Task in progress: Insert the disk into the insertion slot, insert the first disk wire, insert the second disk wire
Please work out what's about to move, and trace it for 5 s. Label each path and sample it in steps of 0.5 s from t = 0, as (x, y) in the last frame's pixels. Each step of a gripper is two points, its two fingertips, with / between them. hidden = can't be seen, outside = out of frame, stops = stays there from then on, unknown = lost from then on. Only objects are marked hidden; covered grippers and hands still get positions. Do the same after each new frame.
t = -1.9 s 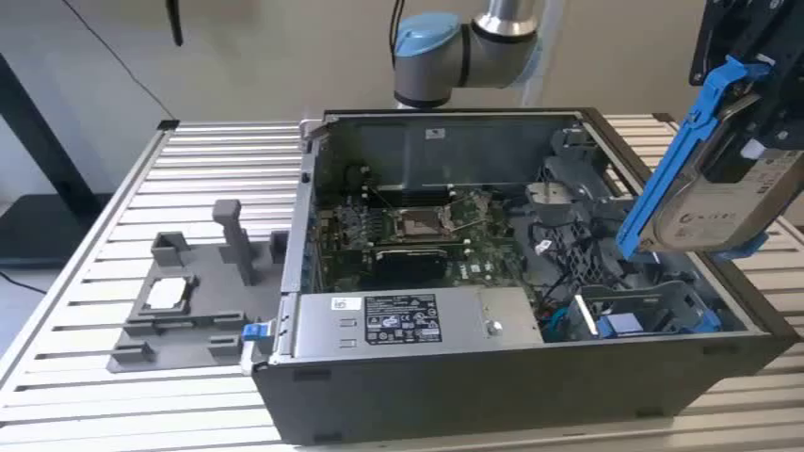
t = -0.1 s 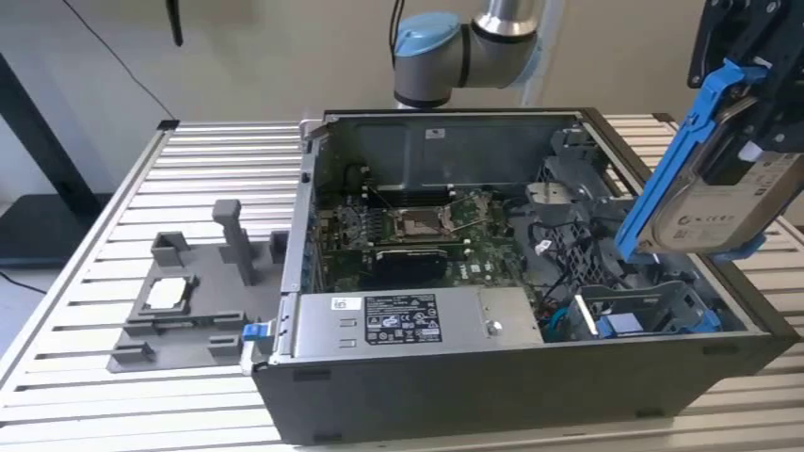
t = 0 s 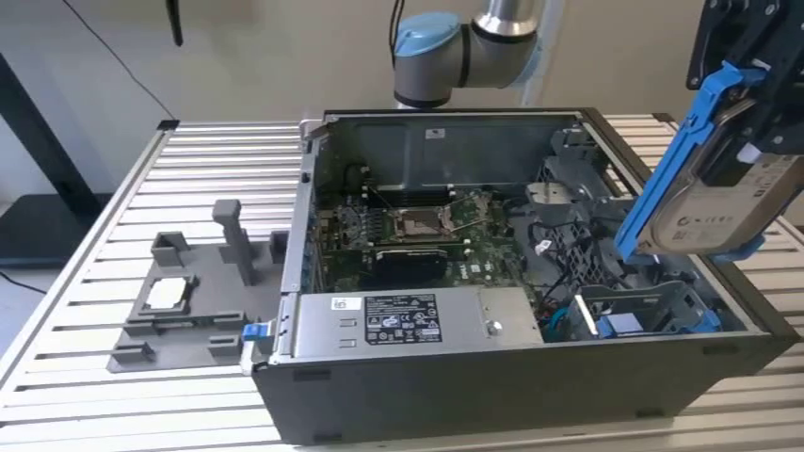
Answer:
hard disk in blue caddy: (722, 176) (717, 183) (712, 191) (707, 198) (704, 201) (700, 208) (695, 216) (688, 225) (684, 232) (681, 238) (678, 243)
gripper: (696, 163)/(715, 181) (691, 170)/(710, 189) (686, 177)/(705, 195) (683, 182)/(701, 201) (680, 185)/(699, 204) (676, 191)/(694, 210) (672, 197)/(689, 216) (666, 205)/(683, 224) (663, 211)/(679, 230) (660, 216)/(677, 235) (658, 222)/(674, 242)

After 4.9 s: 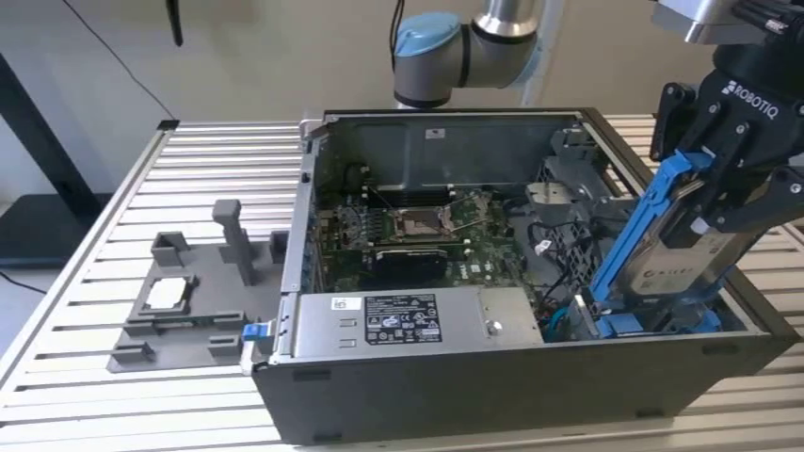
hard disk in blue caddy: (678, 242) (675, 248) (672, 253) (668, 259) (664, 259) (659, 260) (653, 267) (651, 270) (649, 271) (636, 295) (613, 335)
gripper: (658, 221)/(674, 241) (655, 228)/(671, 247) (653, 233)/(668, 252) (649, 236)/(664, 256) (645, 237)/(659, 256) (640, 237)/(654, 256) (635, 244)/(649, 263) (632, 248)/(646, 267) (632, 248)/(645, 267) (630, 245)/(648, 270) (628, 242)/(650, 273)

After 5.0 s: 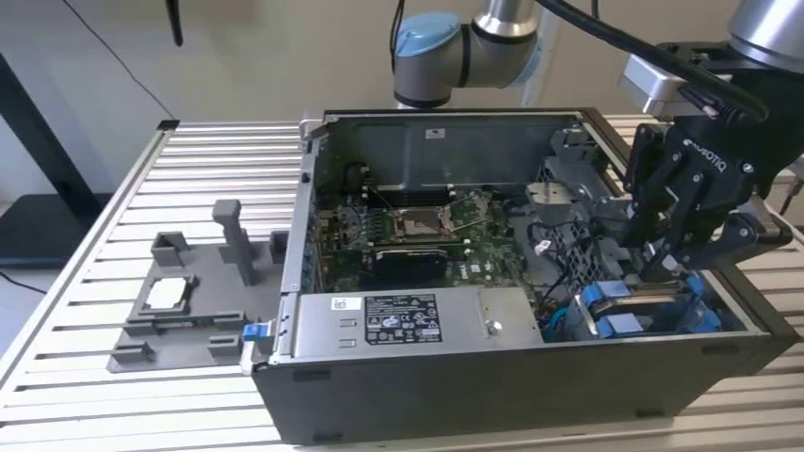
gripper: (628, 242)/(650, 273) (628, 242)/(650, 273) (629, 242)/(650, 273) (637, 240)/(659, 270) (639, 233)/(661, 263) (641, 226)/(663, 255) (638, 218)/(659, 246) (636, 219)/(658, 246) (648, 218)/(671, 245) stops

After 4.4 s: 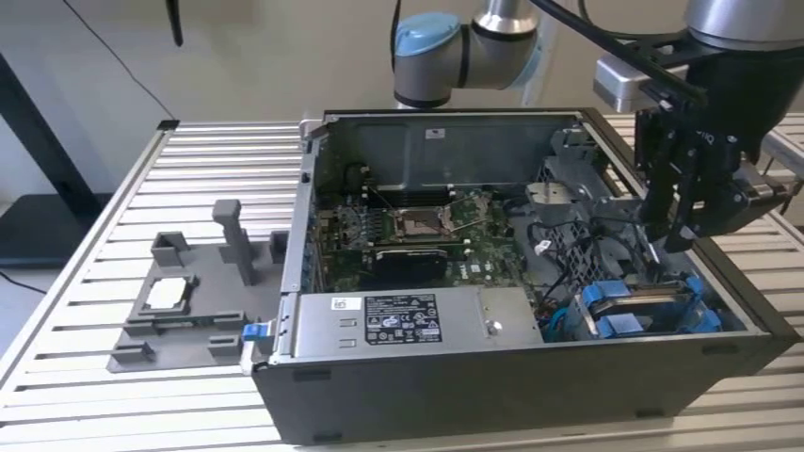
gripper: (649, 218)/(672, 245) (646, 218)/(669, 244) (644, 217)/(666, 244) (644, 218)/(666, 244) (648, 223)/(661, 239) (651, 228)/(657, 235) (651, 228)/(657, 235) (651, 228)/(657, 235) (650, 231)/(656, 238) (650, 237)/(656, 244) (652, 243)/(658, 250)

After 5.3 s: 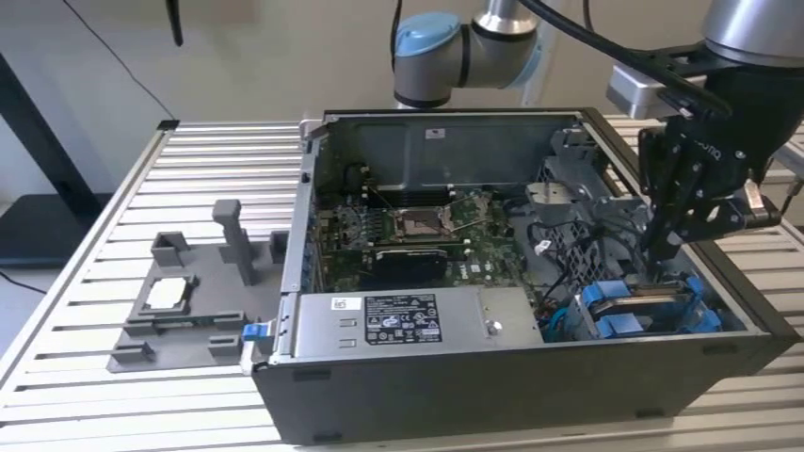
gripper: (652, 245)/(658, 252) (653, 249)/(658, 256) (656, 252)/(661, 259) (659, 254)/(664, 261) (661, 256)/(667, 263) (664, 258)/(670, 265) (666, 259)/(672, 266) (665, 259)/(671, 266) (666, 261)/(672, 268) stops

